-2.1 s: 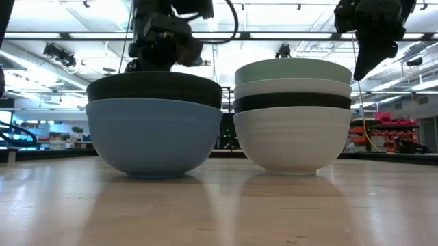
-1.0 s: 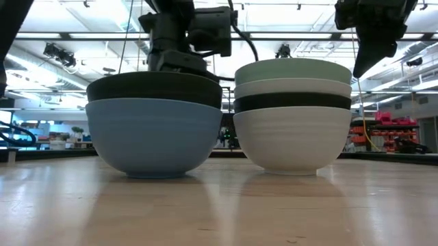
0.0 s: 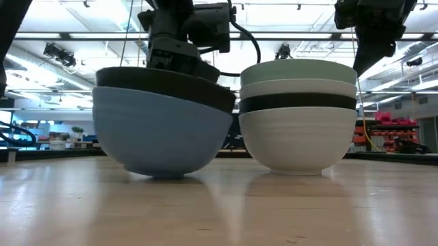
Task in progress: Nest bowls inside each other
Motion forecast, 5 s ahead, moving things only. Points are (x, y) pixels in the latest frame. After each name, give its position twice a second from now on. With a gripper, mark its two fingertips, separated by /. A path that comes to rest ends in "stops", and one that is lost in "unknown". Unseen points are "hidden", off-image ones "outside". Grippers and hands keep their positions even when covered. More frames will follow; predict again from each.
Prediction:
blue bowl: (162, 132) (159, 78) (212, 15) (222, 4) (219, 6) (216, 8) (222, 16) (236, 40) (237, 46) (239, 53) (240, 50)
black bowl: (165, 112) (161, 59) hidden hidden hidden hidden hidden (236, 25) (237, 32) (239, 39) (240, 36)
pale green bowl: (298, 96) (298, 96) (298, 96) (298, 96) (276, 92) (248, 87) (247, 87) (247, 87) (243, 84) (238, 81) (239, 77)
white bowl: (298, 113) (298, 113) (298, 113) (298, 113) (275, 111) (247, 107) (246, 107) (246, 107) (242, 105) (238, 102) (238, 98)
black bowl: (298, 126) (298, 126) (298, 126) (298, 126) (275, 125) (246, 122) (246, 122) (246, 122) (242, 121) (238, 120) (238, 116)
white bowl: (298, 140) (298, 140) (298, 140) (298, 140) (275, 139) (246, 139) (245, 139) (245, 139) (241, 138) (237, 137) (238, 135)
left gripper: (164, 125)/(159, 126) (161, 74)/(156, 76) (204, 20)/(199, 22) (212, 12)/(208, 14) (210, 13)/(206, 15) (207, 14)/(203, 16) (212, 24)/(208, 26) (224, 49)/(220, 51) (225, 54)/(221, 56) (226, 59)/(222, 61) (227, 59)/(223, 61)
right gripper: (353, 77)/(357, 77) (352, 76)/(356, 77) (357, 97)/(360, 97) (351, 120)/(355, 121) (325, 120)/(329, 121) (294, 114)/(298, 115) (307, 111)/(311, 112) (333, 106)/(337, 107) (330, 108)/(334, 109) (328, 111)/(332, 112) (327, 112)/(331, 112)

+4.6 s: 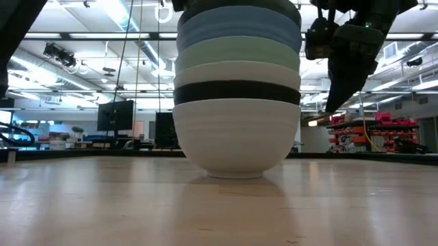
blue bowl: (239, 55) (240, 49) (254, 37) (257, 38) (254, 39) (253, 32) (252, 40) (250, 67) stops
black bowl: (239, 40) (240, 34) (254, 23) (259, 23) (255, 23) (254, 17) (254, 24) (256, 49) stops
pale green bowl: (237, 80) (239, 76) (247, 76) (251, 77) (252, 76) (253, 73) stops
white bowl: (237, 102) (239, 97) (247, 98) (251, 100) (252, 98) (253, 96) stops
black bowl: (237, 120) (239, 115) (246, 117) (250, 119) (251, 118) stops
white bowl: (236, 137) (239, 134) (246, 135) (250, 137) stops
left gripper: (226, 60)/(222, 62) (228, 59)/(224, 61) (241, 49)/(237, 51) (245, 46)/(241, 48) (242, 45)/(237, 47) (240, 41)/(236, 43) (241, 43)/(235, 46) (244, 53)/(235, 57) (245, 52)/(234, 57) (246, 50)/(232, 56) (246, 48)/(231, 56)
right gripper: (327, 111)/(331, 112) (327, 112)/(331, 113) (326, 112)/(330, 113) (325, 112)/(329, 112) (323, 111)/(327, 112) (321, 111)/(325, 112) (318, 111)/(323, 112) (315, 110)/(320, 111) stops

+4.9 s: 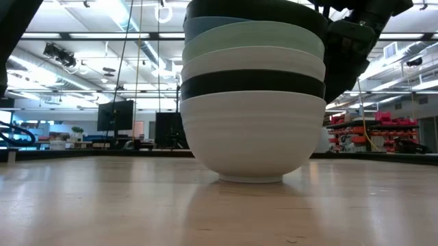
blue bowl: (250, 67) (250, 67) (250, 67) (251, 62) (252, 54) stops
black bowl: (256, 49) (256, 49) (256, 49) (254, 46) (250, 40) stops
left gripper: (246, 49)/(231, 56) (246, 47)/(231, 55) (246, 45)/(231, 53) (247, 44)/(232, 52) (248, 42)/(233, 51) (243, 26)/(228, 36) outside outside outside outside outside
right gripper: (315, 108)/(320, 109) (315, 108)/(320, 109) (315, 108)/(320, 109) (315, 108)/(320, 109) (315, 109)/(320, 109) (315, 108)/(320, 109) (321, 55)/(325, 56) (326, 2)/(331, 5) outside outside outside

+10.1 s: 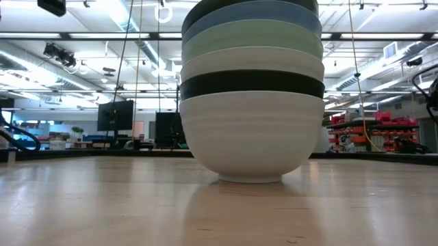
left gripper: outside outside outside outside outside outside outside outside (3, 5)/(24, 10) (2, 13)/(21, 20) (4, 12)/(23, 19)

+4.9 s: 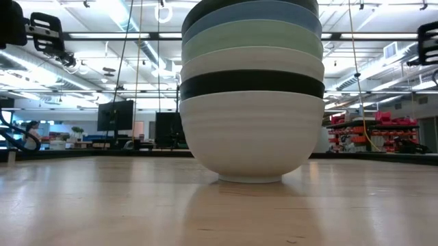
left gripper: (2, 12)/(22, 20) (12, 10)/(30, 16) (21, 8)/(36, 14) (19, 9)/(35, 15) (15, 10)/(32, 17) (15, 10)/(32, 17) (15, 10)/(32, 17) (27, 13)/(40, 19) (53, 20)/(59, 23) (67, 27)/(71, 30) (84, 42)/(87, 45)
right gripper: outside outside (358, 7)/(357, 10) outside outside outside (356, 37)/(354, 40) (340, 59)/(339, 62) (330, 77)/(329, 79) (329, 73)/(329, 76) (330, 73)/(329, 75)

